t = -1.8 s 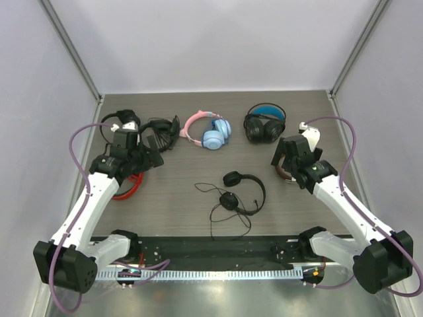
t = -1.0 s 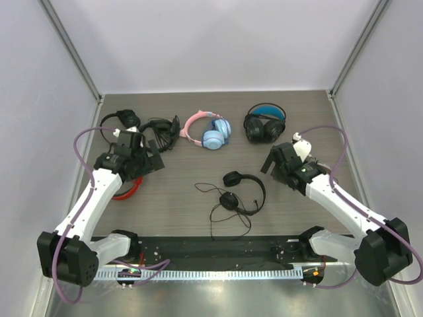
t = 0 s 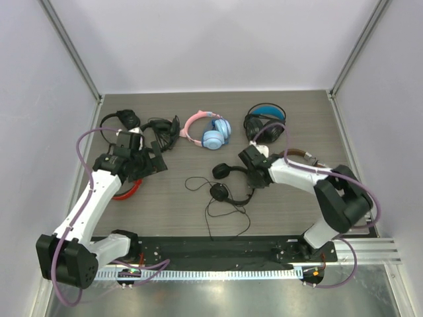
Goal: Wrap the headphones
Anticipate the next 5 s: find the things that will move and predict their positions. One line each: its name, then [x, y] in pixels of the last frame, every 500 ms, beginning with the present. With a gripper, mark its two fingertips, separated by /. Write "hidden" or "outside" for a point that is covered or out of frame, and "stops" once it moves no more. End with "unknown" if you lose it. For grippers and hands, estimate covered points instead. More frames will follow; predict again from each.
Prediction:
black wired on-ear headphones: [231, 186] [227, 185] [225, 185] [225, 185] [225, 185] [218, 186] [219, 186] [222, 189] stops
robot's left gripper: [144, 176]/[166, 168] [151, 172]/[173, 167] [195, 158]/[217, 164] [166, 149]/[190, 150] [156, 151]/[181, 150] [156, 152]/[181, 150] [155, 152]/[180, 150] [152, 154]/[177, 153] [155, 156]/[180, 154] stops
robot's right gripper: [253, 187]/[255, 187] [232, 166]/[254, 160] [257, 173]/[275, 181] [232, 194]/[246, 201] [237, 191]/[246, 197] [241, 192]/[242, 192] [233, 161]/[234, 161] [235, 163]/[252, 153] [234, 176]/[255, 177] [231, 188]/[247, 189] [235, 195]/[246, 197]

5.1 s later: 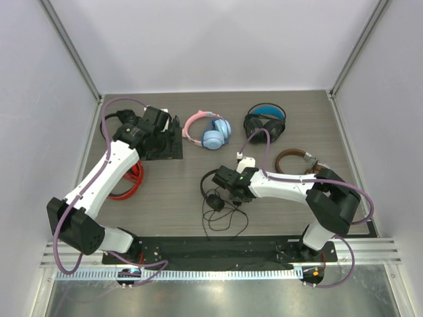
black wired on-ear headphones: [221, 192] [217, 172] [226, 174] [222, 175] [210, 174] [203, 170] [206, 172] [212, 189] [210, 195] [214, 189] [214, 188]
robot's left gripper: [156, 159]/[181, 157] [152, 152]/[178, 151] [159, 145]/[183, 142] [182, 159]/[203, 160] [184, 160]/[200, 162] [177, 156]/[193, 157] [176, 157]/[194, 159] [167, 155]/[189, 158] [164, 154]/[186, 157] [166, 156]/[189, 160] [168, 158]/[191, 161]
robot's right gripper: [238, 196]/[244, 197] [232, 166]/[239, 165] [241, 170]/[247, 167] [232, 167]/[238, 165] [218, 166]/[224, 164] [209, 163]/[214, 162] [205, 162]/[209, 162] [213, 178]/[218, 177] [217, 187]/[223, 186] [226, 184]/[241, 179] [229, 185]/[237, 183]

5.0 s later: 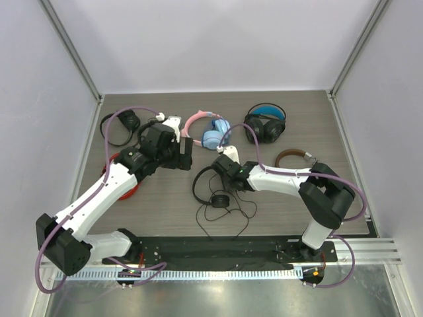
black wired on-ear headphones: [214, 188] [213, 183] [216, 182] [216, 182] [216, 184] [215, 186] [215, 186] [215, 186] [216, 186] [220, 182] [226, 181]
robot's left gripper: [169, 158]/[191, 162] [177, 177]/[195, 179] [183, 177]/[201, 178] [193, 170]/[209, 171] [192, 173]/[208, 173] [187, 169]/[208, 171] [176, 160]/[199, 161] [170, 161]/[193, 161] [169, 162]/[192, 162] [172, 165]/[194, 164] [182, 161]/[203, 161]
robot's right gripper: [229, 185]/[236, 183] [231, 183]/[237, 182] [229, 176]/[235, 175] [226, 178]/[231, 176] [222, 179]/[227, 178] [229, 179]/[247, 174] [221, 192]/[233, 181] [219, 200]/[227, 189] [220, 202]/[225, 193] [218, 196]/[222, 191] [221, 190]/[224, 184]

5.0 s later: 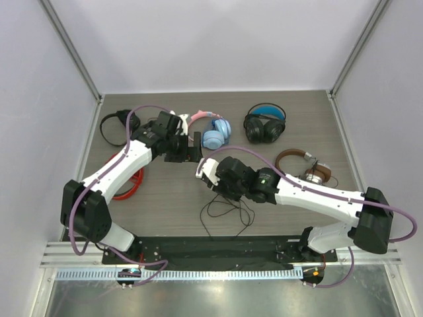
black wired on-ear headphones: [226, 181] [211, 198] [211, 201] [211, 201] [211, 201] [209, 201] [209, 201] [207, 201] [206, 200] [207, 197] [215, 191]
robot's left gripper: [183, 161]/[203, 162] [170, 165]/[191, 162] [165, 164]/[186, 160] [166, 164]/[187, 160] [167, 165]/[188, 161] [168, 166]/[188, 161] [168, 166]/[189, 162] [168, 167]/[189, 162] [168, 167]/[189, 163] [172, 181]/[192, 177] [180, 192]/[199, 190]
robot's right gripper: [221, 189]/[224, 183] [210, 215]/[213, 208] [209, 205]/[225, 186] [225, 187]/[244, 192] [220, 191]/[234, 199] [223, 188]/[238, 197] [218, 192]/[233, 201] [218, 194]/[233, 203] [222, 198]/[227, 200] [224, 190]/[230, 189] [232, 185]/[238, 183]

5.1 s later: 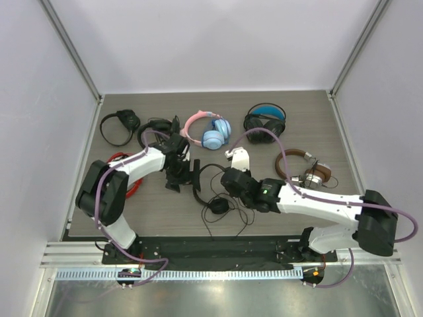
black wired on-ear headphones: [217, 190] [214, 172] [212, 157] [215, 157] [208, 153] [202, 149] [198, 146] [193, 139] [187, 129] stops
robot's left gripper: [181, 191]/[200, 190] [179, 162]/[199, 161] [178, 154]/[198, 154] [183, 145]/[200, 145] [180, 141]/[198, 143] [178, 133]/[195, 136] [182, 131]/[189, 133] [175, 128]/[176, 128] [165, 120]/[166, 120] stops
robot's right gripper: [232, 182]/[238, 181] [223, 160]/[229, 158] [226, 150]/[233, 147] [224, 152]/[230, 150] [221, 147]/[228, 145] [217, 144]/[223, 142] [215, 142]/[221, 140] [209, 139]/[234, 133] [225, 137]/[247, 127] [194, 143]/[211, 136] [201, 132]/[208, 129]

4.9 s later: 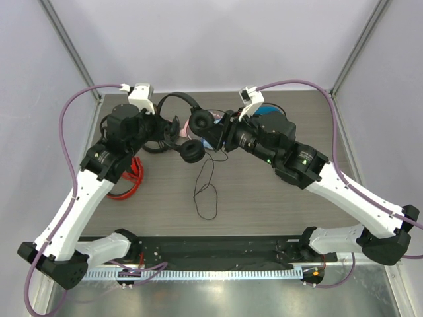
black wired on-ear headphones: [186, 129] [186, 129] [186, 131] [186, 130] [187, 129] [187, 127] [187, 126] [187, 126] [187, 126] [189, 120] [183, 109]
robot's left gripper: [165, 121]/[167, 122] [162, 120]/[164, 120] [165, 125]/[166, 125] [163, 123]/[164, 123] [164, 122]/[165, 122] [162, 119]/[164, 119] [162, 119]/[164, 119] [162, 119]/[164, 119] [163, 119]/[165, 119] [164, 113]/[165, 113] [156, 100]/[158, 100]
robot's right gripper: [200, 132]/[208, 129] [202, 130]/[210, 125] [214, 130]/[221, 125] [208, 138]/[234, 119] [218, 143]/[242, 127] [218, 142]/[236, 132] [216, 146]/[224, 141] [219, 155]/[228, 148] [216, 151]/[220, 149] [231, 148]/[231, 148] [259, 143]/[260, 143]

